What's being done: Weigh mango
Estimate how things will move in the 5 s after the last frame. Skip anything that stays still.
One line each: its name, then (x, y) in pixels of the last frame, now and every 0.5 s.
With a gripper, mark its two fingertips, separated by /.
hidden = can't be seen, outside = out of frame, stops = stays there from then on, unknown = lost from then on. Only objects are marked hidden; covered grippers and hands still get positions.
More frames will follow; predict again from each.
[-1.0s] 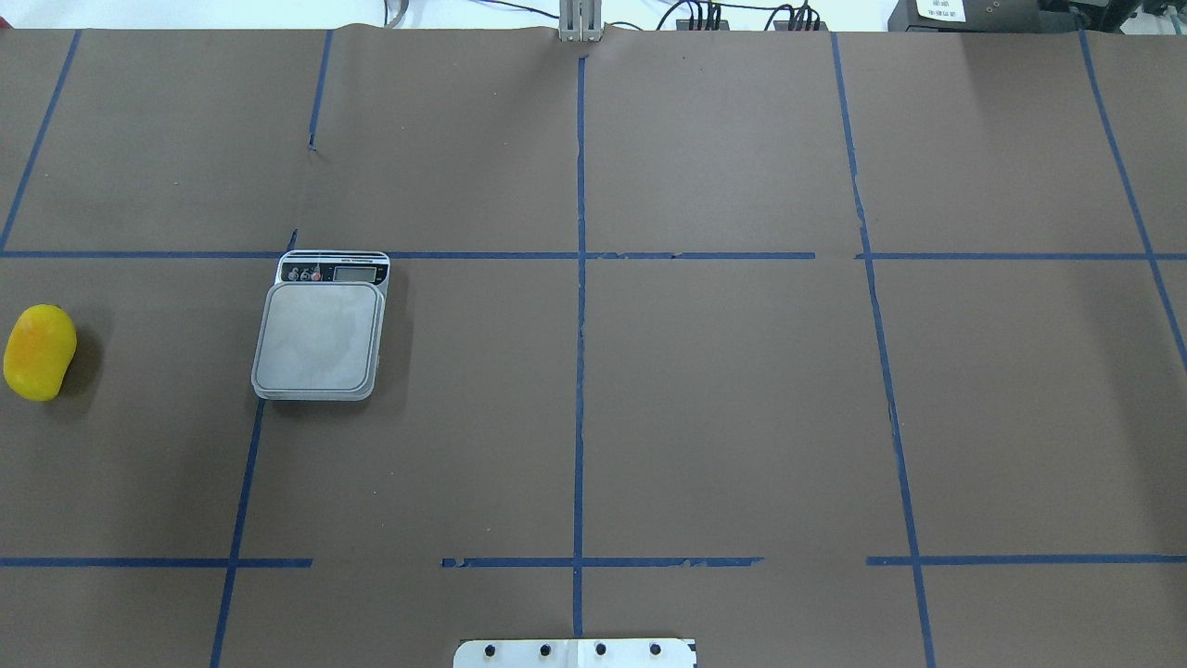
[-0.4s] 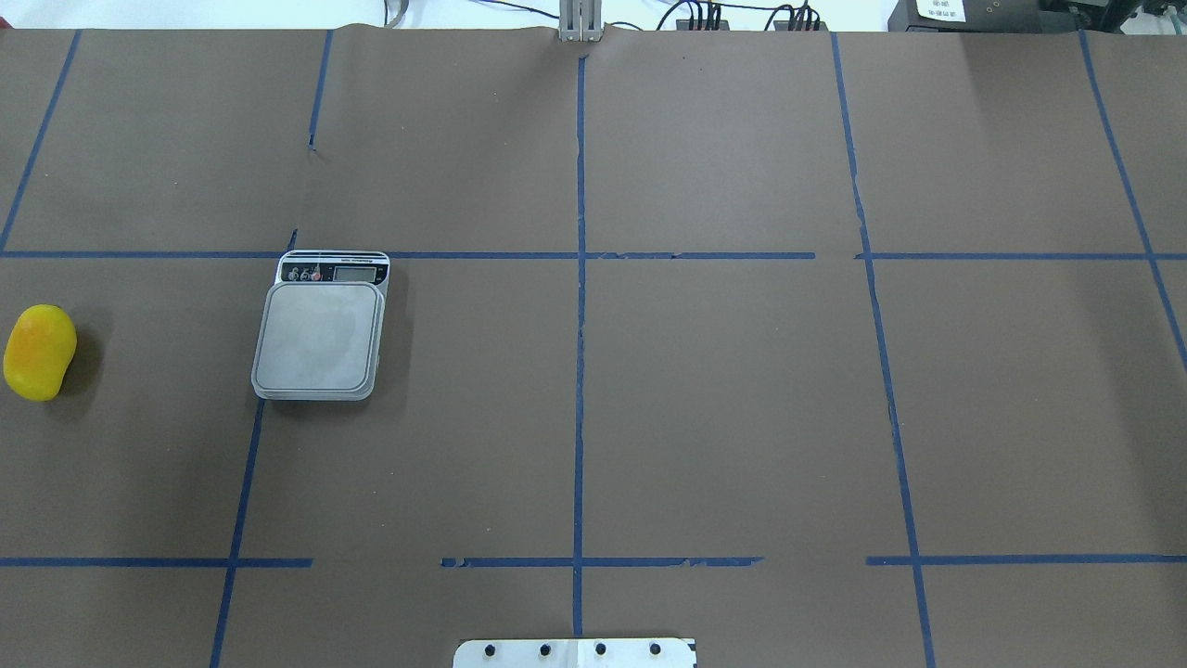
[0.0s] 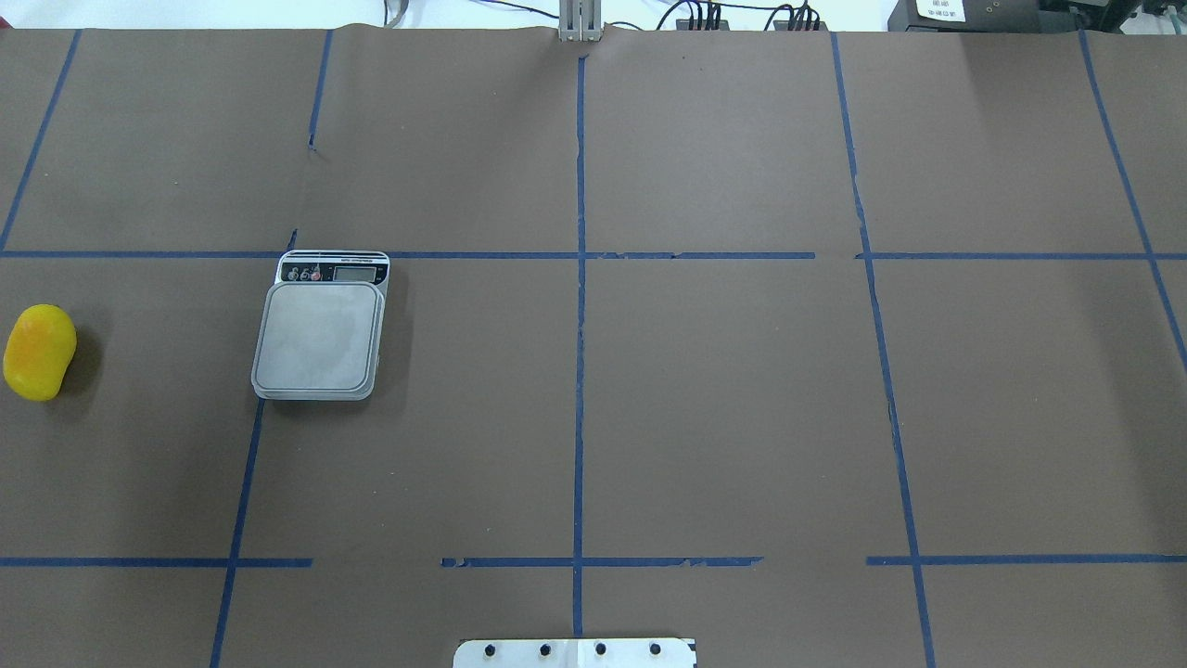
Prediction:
yellow mango: (39, 353) (39, 353) (40, 352) (49, 347) (75, 333) (183, 286) (302, 336) stops
robot's left gripper: outside outside/(12, 292) outside/(57, 332) (2, 352)/(65, 354) (42, 339)/(90, 339) (171, 294)/(220, 289) (284, 350)/(332, 344) (290, 356)/(338, 351) (262, 322)/(334, 313) (154, 220)/(229, 218) outside

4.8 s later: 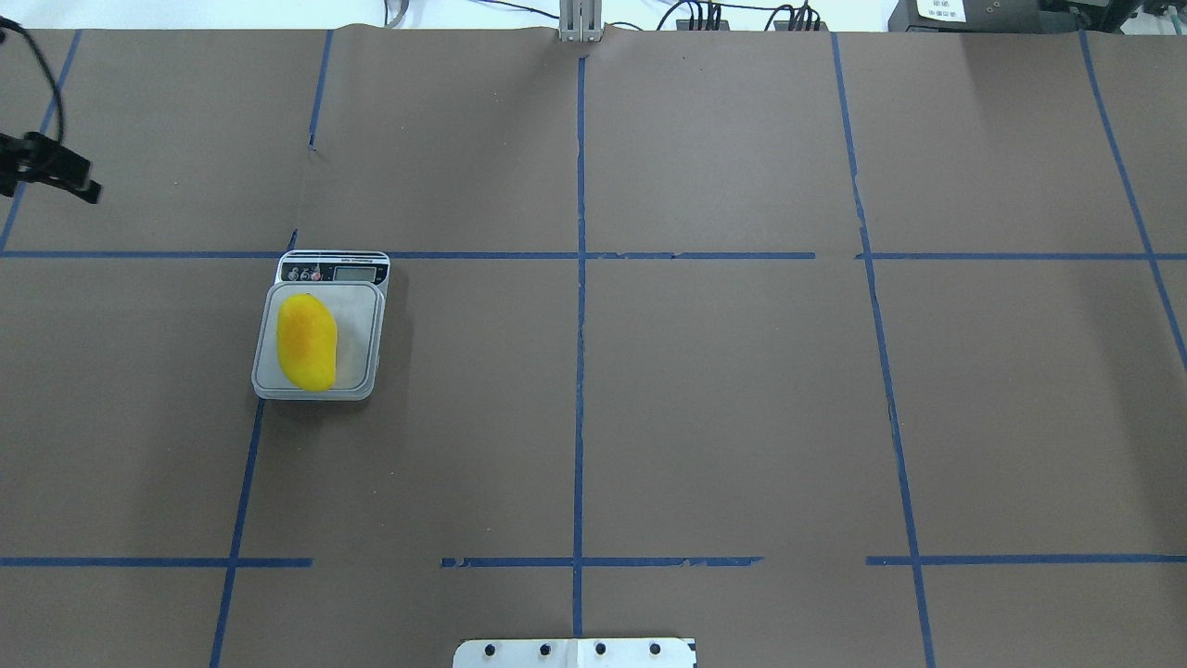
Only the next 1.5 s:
robot's left gripper: (11, 185)/(88, 194) outside outside outside

